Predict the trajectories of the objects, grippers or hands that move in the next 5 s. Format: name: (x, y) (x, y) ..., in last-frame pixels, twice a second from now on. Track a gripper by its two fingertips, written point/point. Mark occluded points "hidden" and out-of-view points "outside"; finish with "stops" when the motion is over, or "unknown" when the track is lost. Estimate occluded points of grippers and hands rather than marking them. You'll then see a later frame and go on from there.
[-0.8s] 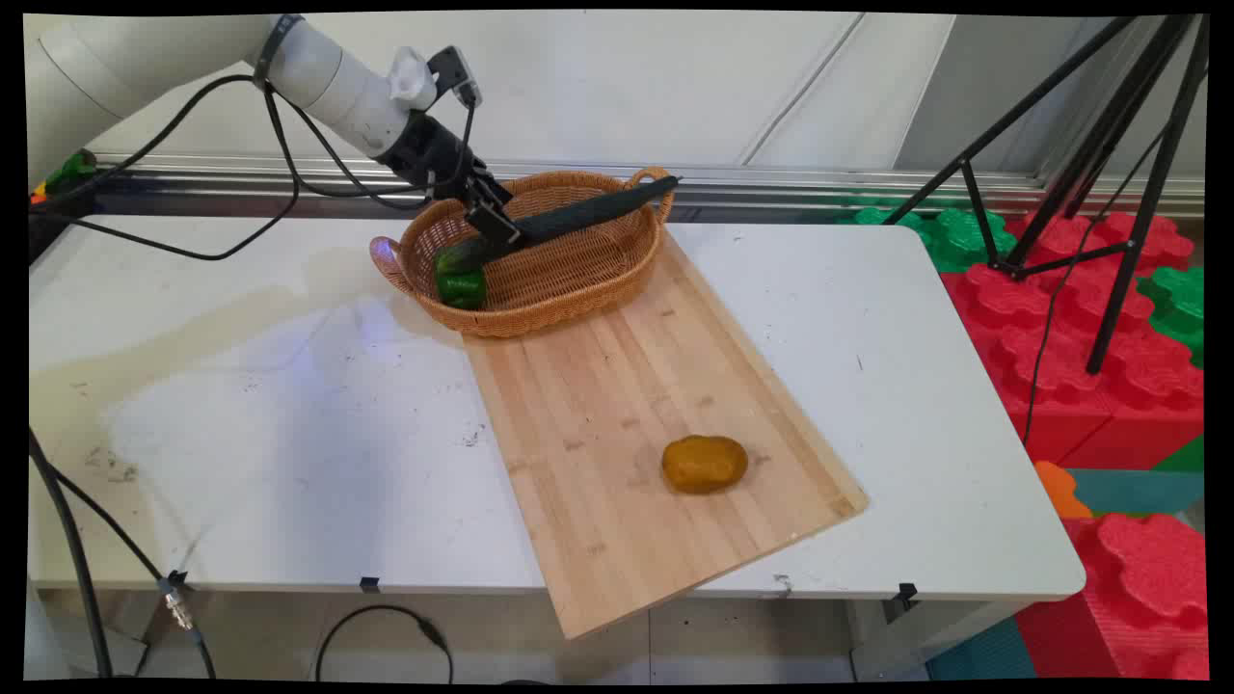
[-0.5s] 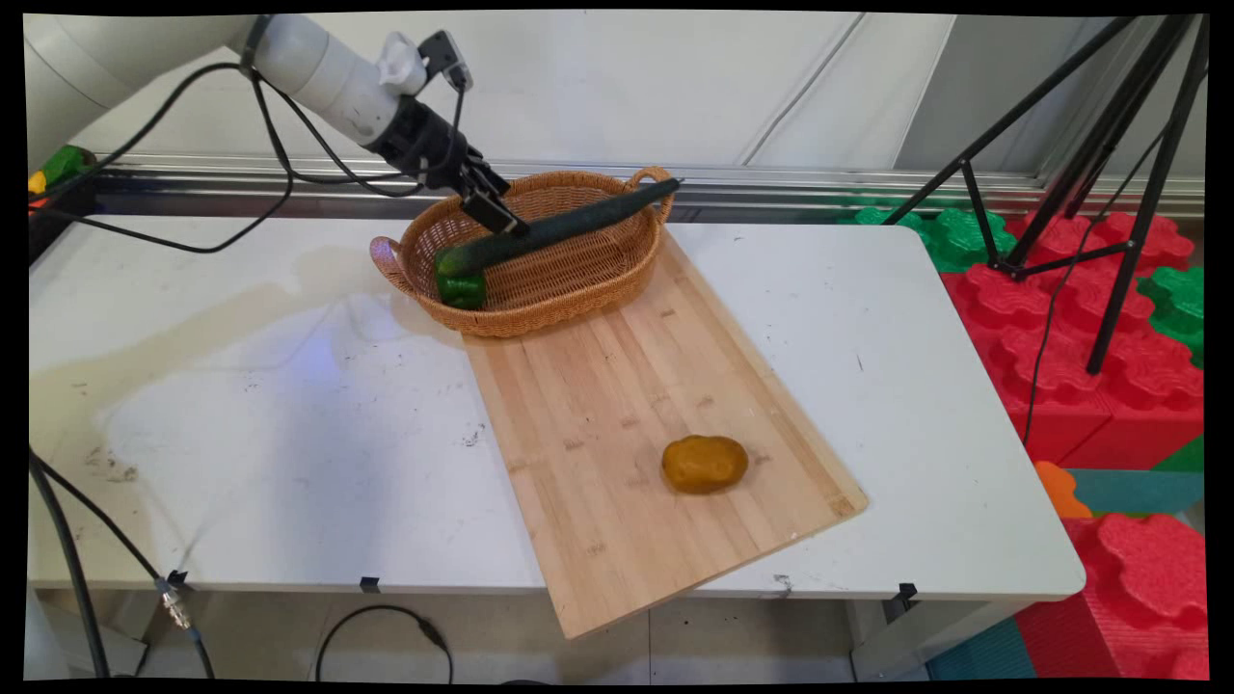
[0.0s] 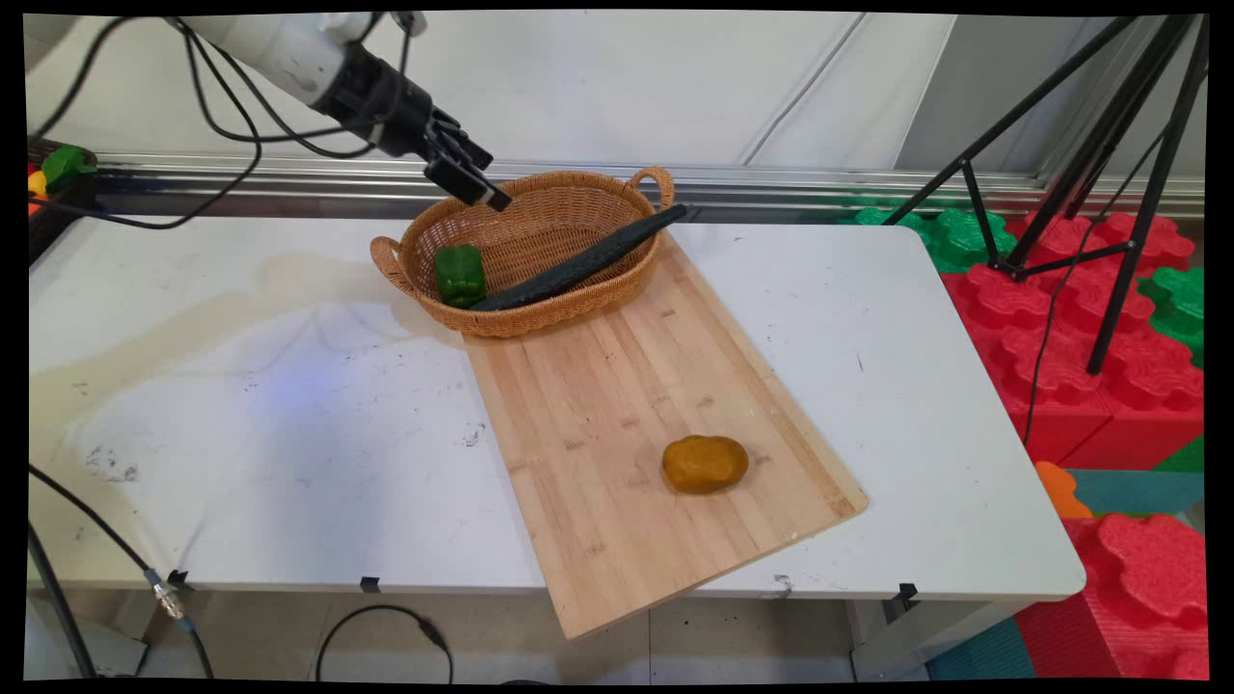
black robot gripper: (505, 204)/(488, 160) (513, 241)/(501, 192) (521, 278)/(515, 224) (561, 338)/(554, 275) (595, 398)/(587, 330) (627, 448)/(619, 376) (657, 480)/(650, 405) (685, 499)/(675, 425) (702, 501)/(692, 431) (708, 490)/(698, 433) (707, 477)/(696, 427)

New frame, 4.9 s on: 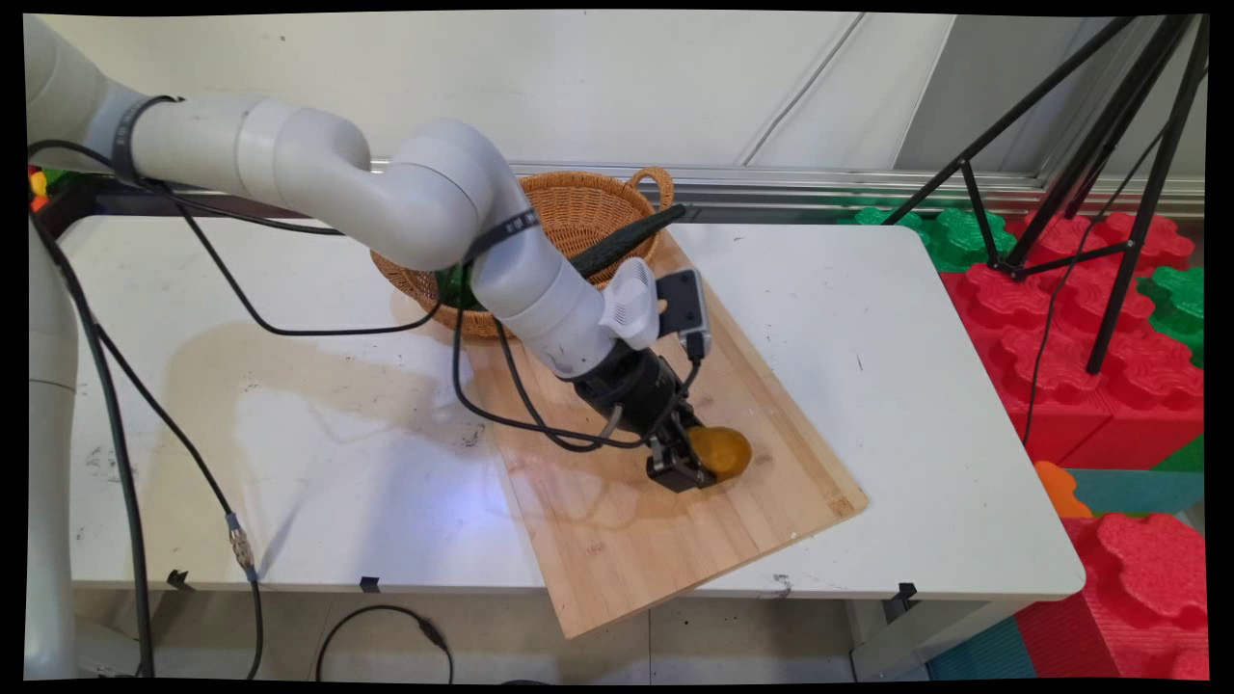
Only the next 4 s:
brown potato: (710, 455) (695, 430) (651, 380) (589, 310) (549, 258) (511, 209) (499, 189) (524, 219) (544, 249)
black robot gripper: (710, 480)/(698, 430) (692, 458)/(682, 406) (645, 409)/(636, 354) (583, 337)/(572, 285) (545, 283)/(533, 237) (509, 232)/(496, 191) (500, 210)/(487, 174) (530, 236)/(515, 200) (553, 262)/(536, 226)

